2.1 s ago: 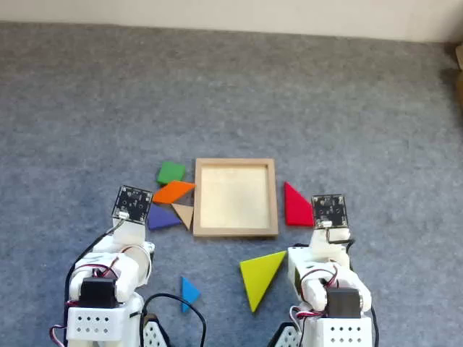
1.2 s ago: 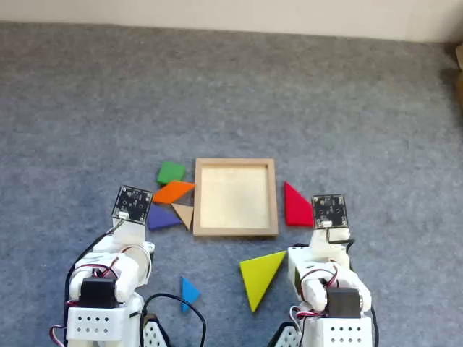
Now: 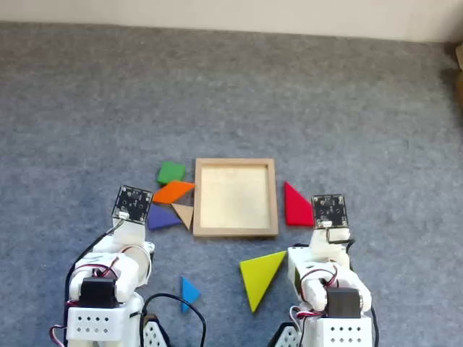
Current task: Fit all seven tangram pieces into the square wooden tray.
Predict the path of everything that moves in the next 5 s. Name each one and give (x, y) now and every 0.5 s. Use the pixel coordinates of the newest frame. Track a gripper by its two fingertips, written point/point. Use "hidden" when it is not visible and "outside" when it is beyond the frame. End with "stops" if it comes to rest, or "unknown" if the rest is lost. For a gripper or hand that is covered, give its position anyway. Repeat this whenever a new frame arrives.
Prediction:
right gripper: (307, 244)/(315, 244) (307, 244)/(315, 244) (307, 240)/(314, 241) (307, 233)/(314, 234) (319, 198)/(329, 197) (317, 192)/(340, 188) (290, 207)/(317, 198) (284, 211)/(310, 200) (284, 212)/(306, 201) (291, 203)/(311, 194) (292, 189)/(313, 183)

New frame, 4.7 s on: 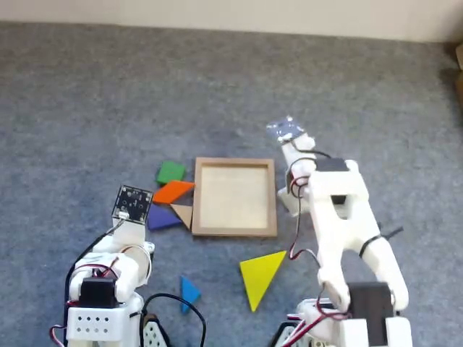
right gripper: (295, 197)/(315, 189) (289, 184)/(311, 179) (252, 193)/(273, 188) (245, 193)/(265, 189) (240, 192)/(260, 189) (245, 191)/(265, 188) (245, 190)/(269, 187) (246, 189)/(272, 186) (256, 187)/(275, 184) (267, 188)/(276, 187) (264, 201)/(271, 199)

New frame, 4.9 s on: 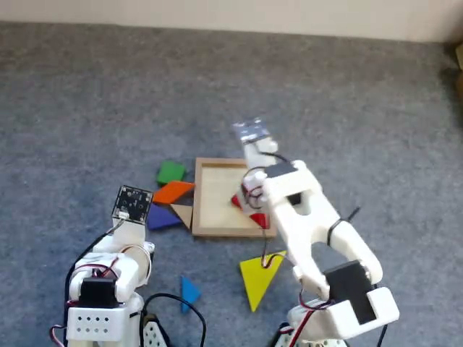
yellow large triangle: (260, 275) (260, 275) (260, 275) (260, 275) (260, 275) (260, 275) (260, 275) (260, 275) (260, 275) (276, 257) (287, 253)
right gripper: (262, 202)/(269, 200) (270, 199)/(277, 197) (278, 197)/(286, 196) (284, 191)/(291, 189) (281, 220)/(290, 217) (261, 253)/(282, 251) (248, 266)/(280, 266) (244, 268)/(276, 269) (242, 269)/(272, 270) (259, 250)/(289, 253) (269, 245)/(300, 250)

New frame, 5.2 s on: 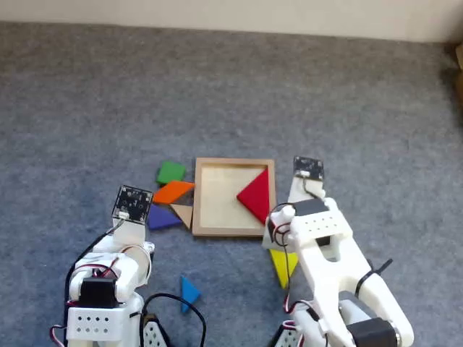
yellow large triangle: (287, 253) (287, 253) (287, 253) (293, 259) (297, 263) (298, 264) (299, 265) (306, 262) (309, 245) hidden hidden
right gripper: (266, 244)/(301, 250) (264, 240)/(298, 252) (266, 241)/(297, 255) (272, 248)/(297, 258) (277, 252)/(299, 258) (278, 254)/(300, 258) (279, 256)/(301, 259) (287, 254)/(309, 254) (291, 238)/(313, 237) (279, 216)/(301, 213) (265, 212)/(285, 202)

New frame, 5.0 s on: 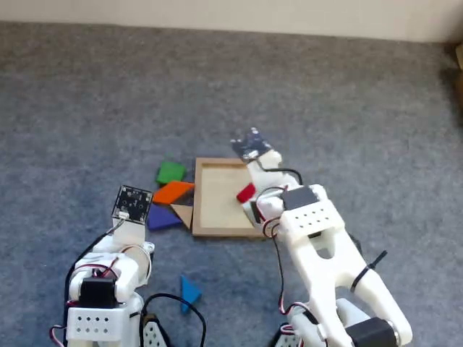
yellow large triangle: hidden hidden hidden (241, 176) (239, 176) (237, 177) (237, 177) (234, 176) stops
right gripper: (265, 212)/(285, 202) (242, 210)/(253, 192) (234, 198)/(245, 179) (227, 186)/(236, 167) (238, 179)/(246, 166) (253, 173)/(261, 169) (256, 176)/(263, 174) (257, 172)/(265, 170) (258, 169)/(265, 168) (237, 167)/(245, 165) (245, 175)/(252, 172)

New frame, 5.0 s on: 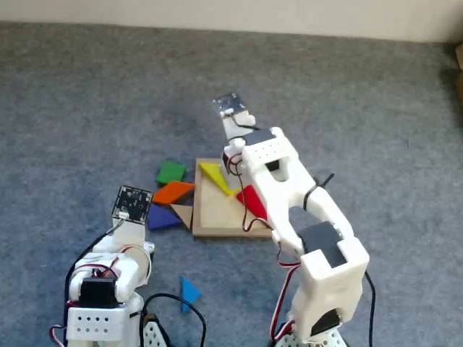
yellow large triangle: (231, 175) (234, 177) (237, 179) (238, 179) stops
right gripper: (245, 175)/(252, 172) (256, 171)/(264, 168) (260, 172)/(267, 170) (251, 182)/(259, 179) (248, 188)/(255, 185) (266, 181)/(273, 178) (278, 187)/(285, 185) (280, 212)/(287, 211) (282, 238)/(289, 236) (288, 242)/(295, 241) (293, 246)/(300, 245)

